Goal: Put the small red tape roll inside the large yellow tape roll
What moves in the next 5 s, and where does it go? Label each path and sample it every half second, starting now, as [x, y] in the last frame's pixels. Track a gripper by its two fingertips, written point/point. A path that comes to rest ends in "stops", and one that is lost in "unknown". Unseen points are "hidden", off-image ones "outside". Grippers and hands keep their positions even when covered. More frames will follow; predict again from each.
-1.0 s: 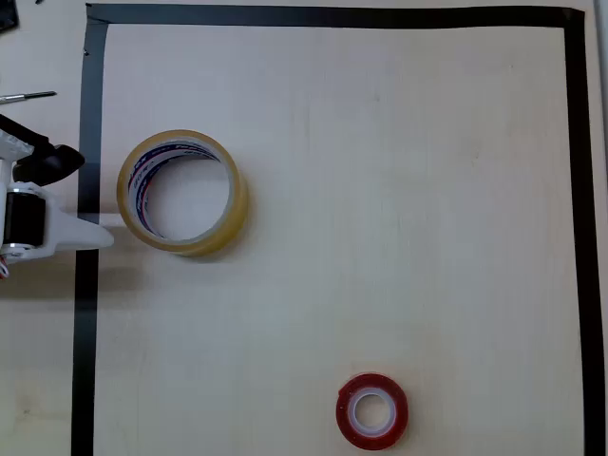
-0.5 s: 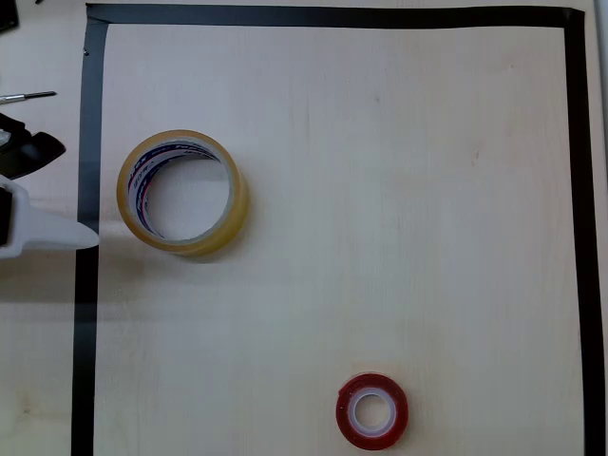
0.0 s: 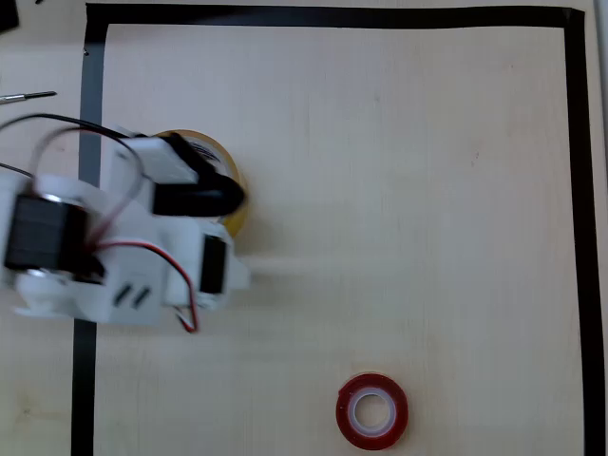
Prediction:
small red tape roll: [371, 411] [371, 411] [371, 411] [371, 411] [371, 411] [348, 393] [318, 370] [332, 370] [302, 353] [292, 347] [286, 344]
gripper: [236, 280]/[236, 280] [297, 333]/[325, 339] [327, 342]/[385, 356] [314, 367]/[378, 388] [302, 381]/[363, 404] [287, 369]/[311, 377] [264, 354]/[271, 357] [263, 345]/[302, 356] [262, 342]/[266, 343] [256, 328]/[256, 328] [265, 311]/[274, 313]

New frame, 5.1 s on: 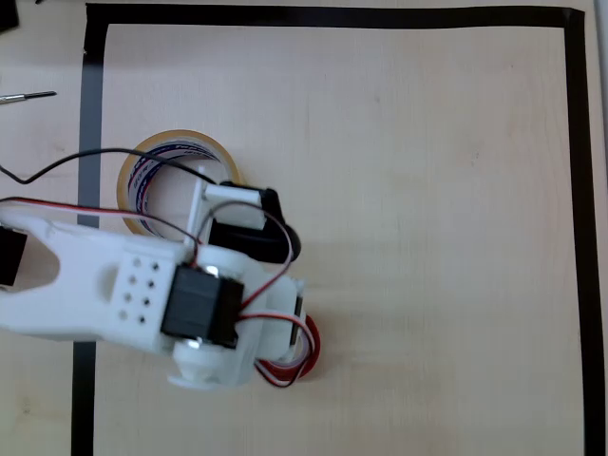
small red tape roll: [285, 344] [285, 344] [285, 344] [286, 343] [284, 340] [259, 315] [203, 219] [193, 200] [183, 181] [189, 187] [194, 192]
gripper: [257, 317]/[278, 321] [232, 314]/[278, 324] [221, 323]/[268, 335] [224, 325]/[272, 337] [242, 338]/[253, 341] [245, 324]/[256, 327] [168, 225]/[180, 225] [147, 210]/[158, 209] [143, 188]/[157, 186] [142, 202]/[183, 198] [89, 226]/[94, 226]

